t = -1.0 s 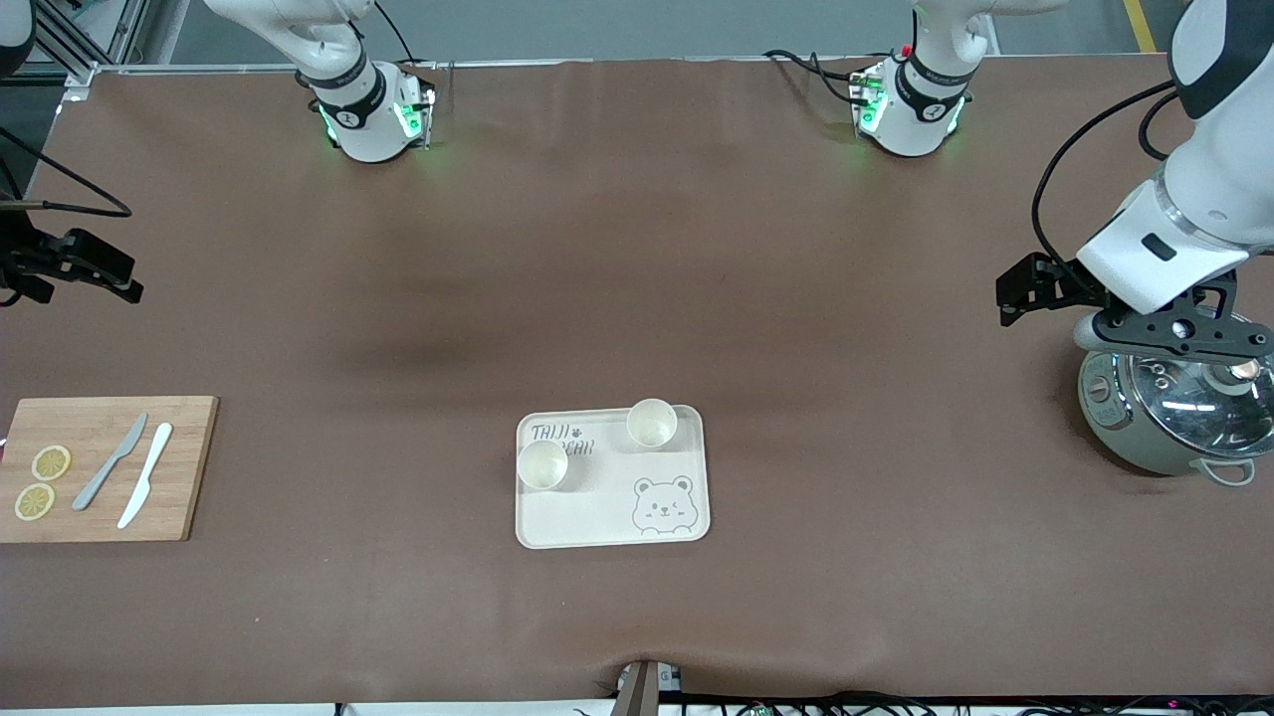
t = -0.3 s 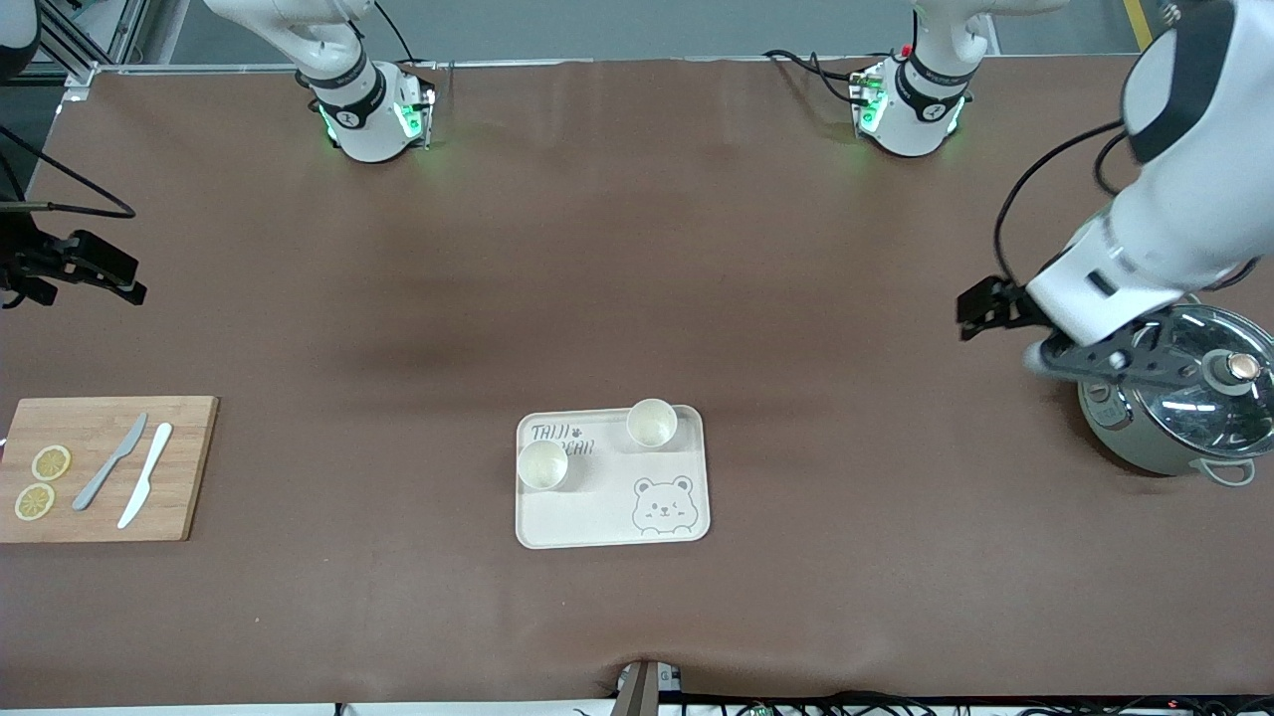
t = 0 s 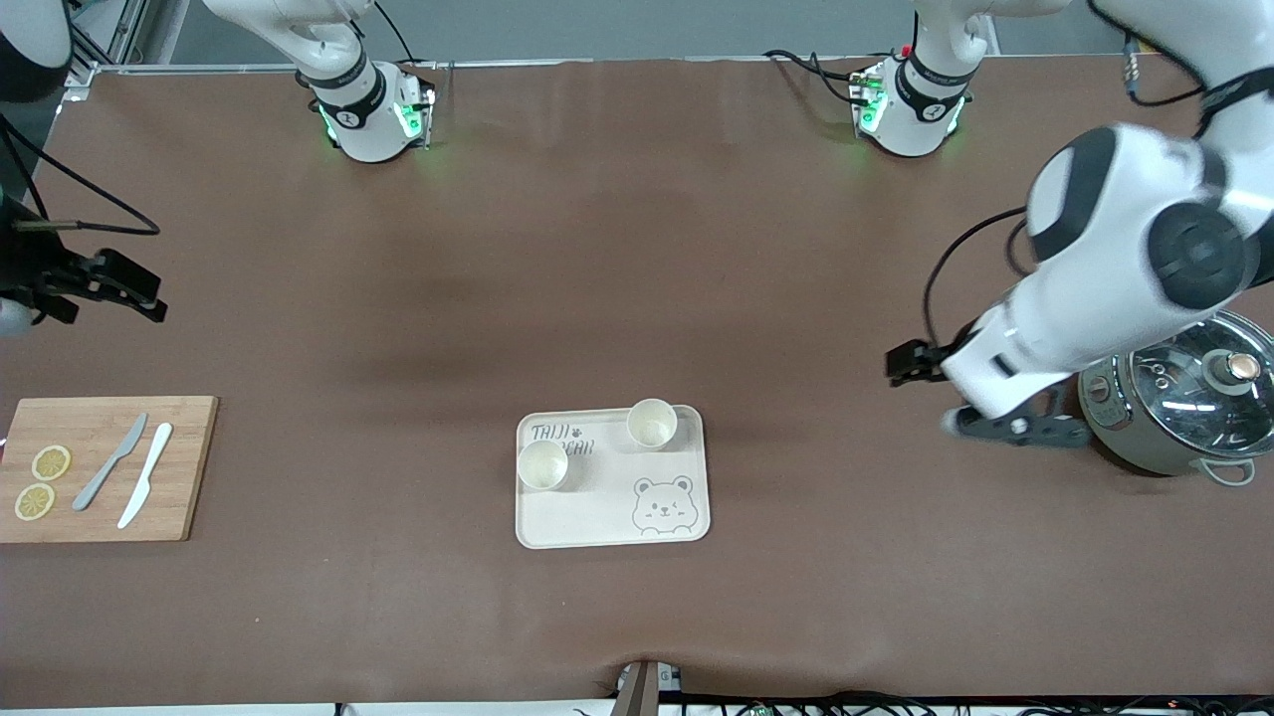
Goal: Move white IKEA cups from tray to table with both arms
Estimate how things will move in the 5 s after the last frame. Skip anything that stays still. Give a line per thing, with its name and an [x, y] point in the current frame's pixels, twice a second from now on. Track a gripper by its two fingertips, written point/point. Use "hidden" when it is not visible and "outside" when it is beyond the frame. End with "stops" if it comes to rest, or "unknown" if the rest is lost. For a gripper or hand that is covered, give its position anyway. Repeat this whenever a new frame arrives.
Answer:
white cup: [543, 465] [543, 465] [543, 465] [543, 465] [543, 465] [543, 465] [543, 465] [543, 465] [543, 465] [519, 478] [447, 503]
white cup: [651, 424] [651, 424] [651, 424] [651, 424] [651, 424] [651, 424] [651, 424] hidden [852, 374] [872, 360] [902, 360]
robot's left gripper: [892, 380]/[962, 389] [749, 419]/[812, 423] [686, 422]/[744, 427] [660, 413]/[715, 421] [652, 420]/[706, 430] [652, 429]/[696, 434] [671, 435]/[676, 435] [726, 418]/[728, 418] [847, 401]/[849, 401] [890, 366]/[892, 367] [936, 364]/[938, 364]
robot's right gripper: [82, 319]/[163, 317] [170, 373]/[242, 376] [257, 411]/[322, 417] [365, 430]/[424, 442] [428, 451]/[484, 464] [478, 452]/[533, 466] [489, 454]/[542, 467] [507, 461]/[533, 466] [523, 465]/[525, 466] [506, 474]/[508, 474] [432, 500]/[434, 500]

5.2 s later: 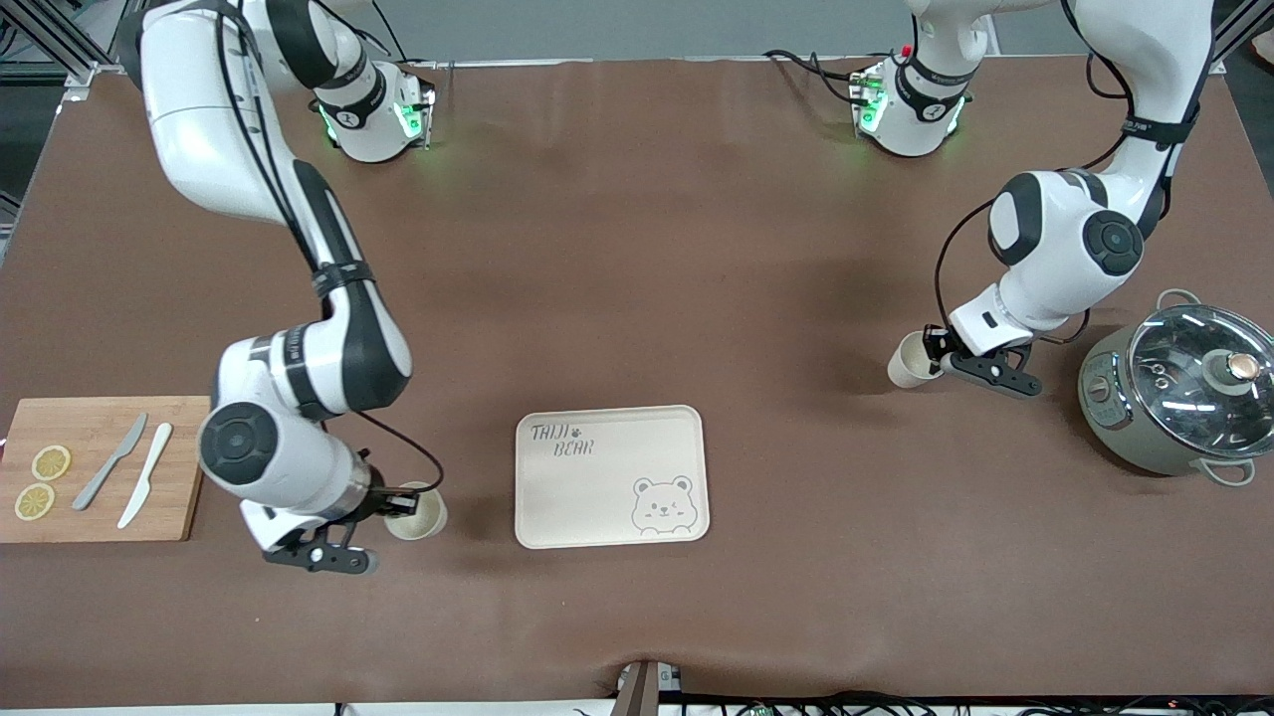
white cup: [416, 513] [344, 518] [281, 521] [255, 521] [269, 519] [284, 514] stops
robot's left gripper: [933, 370]/[935, 371] [928, 382]/[930, 383] [923, 387]/[925, 388] [901, 382]/[930, 395] [906, 382]/[960, 403] [915, 410]/[977, 418] [931, 402]/[1004, 400] [1005, 380]/[1086, 379] [1015, 314]/[1104, 316] [1014, 289]/[1103, 294] [1008, 296]/[1094, 302]
robot's right gripper: [396, 509]/[398, 510] [324, 521]/[327, 521] [248, 525]/[251, 525] [224, 530]/[226, 530] [244, 526]/[247, 525] [261, 519]/[264, 519] [246, 522]/[282, 515] [212, 537]/[270, 525] [130, 509]/[200, 494] [68, 437]/[145, 425] [17, 352]/[102, 352]

